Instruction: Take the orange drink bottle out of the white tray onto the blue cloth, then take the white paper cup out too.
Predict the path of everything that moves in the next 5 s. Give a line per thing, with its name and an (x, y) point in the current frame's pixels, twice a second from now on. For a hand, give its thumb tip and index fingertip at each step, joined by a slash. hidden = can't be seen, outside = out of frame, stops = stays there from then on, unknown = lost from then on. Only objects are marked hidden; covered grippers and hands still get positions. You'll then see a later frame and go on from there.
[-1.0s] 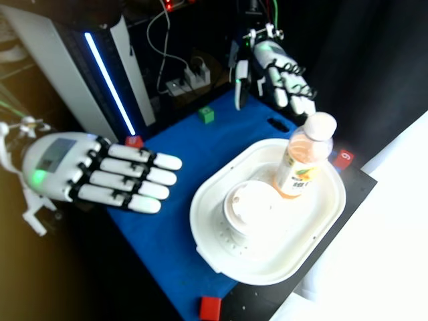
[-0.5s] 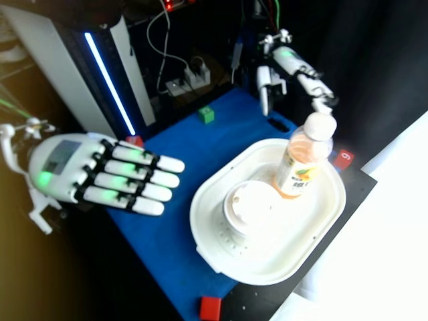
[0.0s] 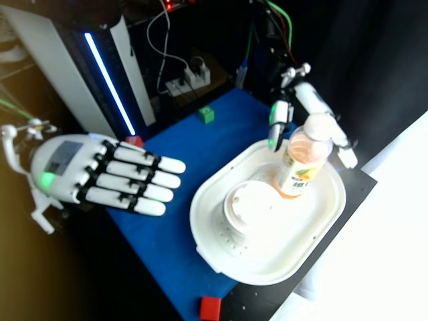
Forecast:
orange drink bottle: (303, 158) (302, 159) (293, 144) (271, 116) (257, 115) (242, 113) stops
left robot hand: (140, 151)/(184, 167) (140, 151)/(184, 167) (140, 152)/(184, 168) (140, 154)/(183, 171) (141, 154)/(184, 171) (143, 154)/(185, 171) (152, 158)/(195, 175) (201, 172)/(251, 186) (239, 181)/(298, 197) (238, 171)/(297, 184) (224, 153)/(278, 154)
right robot hand: (273, 149)/(352, 165) (273, 160)/(344, 180) (264, 152)/(310, 171) (242, 127)/(289, 143) (230, 112)/(278, 129) (218, 98)/(266, 115) (230, 80)/(293, 99) (245, 72)/(317, 89) stops

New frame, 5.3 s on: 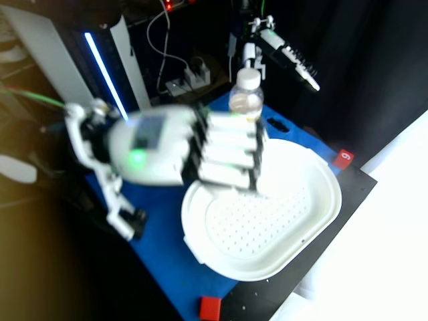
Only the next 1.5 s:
white paper cup: (214, 167) (188, 152) (174, 147) (170, 150)
left robot hand: (215, 142)/(267, 136) (192, 130)/(225, 121) (178, 125)/(206, 114) (170, 123)/(203, 112)

